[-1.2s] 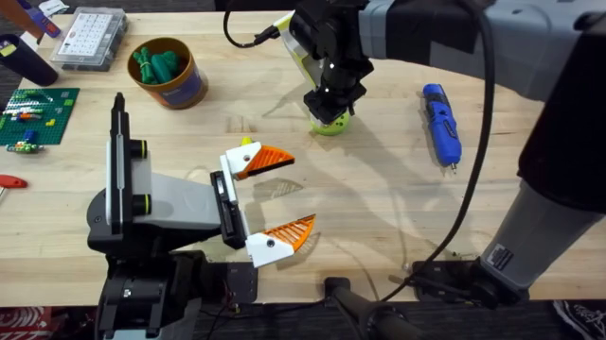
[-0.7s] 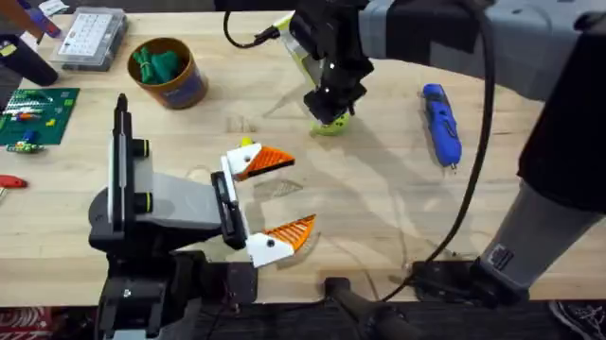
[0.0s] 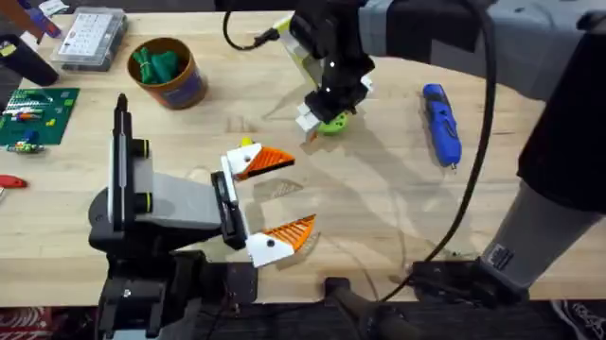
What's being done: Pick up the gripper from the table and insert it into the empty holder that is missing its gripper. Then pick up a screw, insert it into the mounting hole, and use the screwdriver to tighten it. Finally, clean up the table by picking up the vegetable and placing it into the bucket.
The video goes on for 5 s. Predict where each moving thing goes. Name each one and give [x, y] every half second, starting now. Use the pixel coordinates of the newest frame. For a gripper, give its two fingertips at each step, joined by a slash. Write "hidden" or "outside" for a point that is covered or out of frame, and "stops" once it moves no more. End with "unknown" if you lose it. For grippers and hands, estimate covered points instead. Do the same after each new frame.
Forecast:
right gripper: [309, 141]/[352, 104] [295, 125]/[342, 91] [298, 122]/[336, 94] [300, 122]/[333, 98] [302, 121]/[330, 100] [308, 116]/[325, 103] [313, 110]/[319, 106] [315, 103]/[321, 98] [317, 96]/[322, 91] [326, 82]/[331, 78] [327, 77]/[333, 73]

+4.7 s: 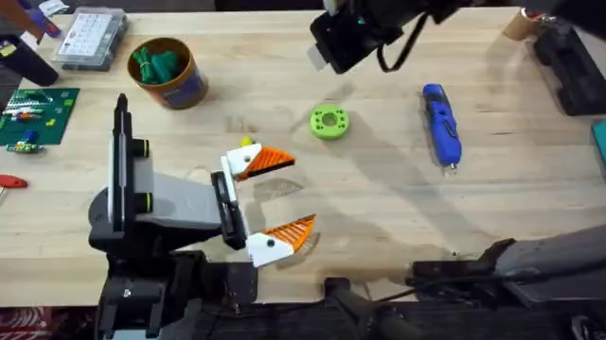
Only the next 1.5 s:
right gripper: [331, 76]/[337, 71] [324, 78]/[329, 74] [299, 110]/[305, 106] [274, 148]/[279, 144]

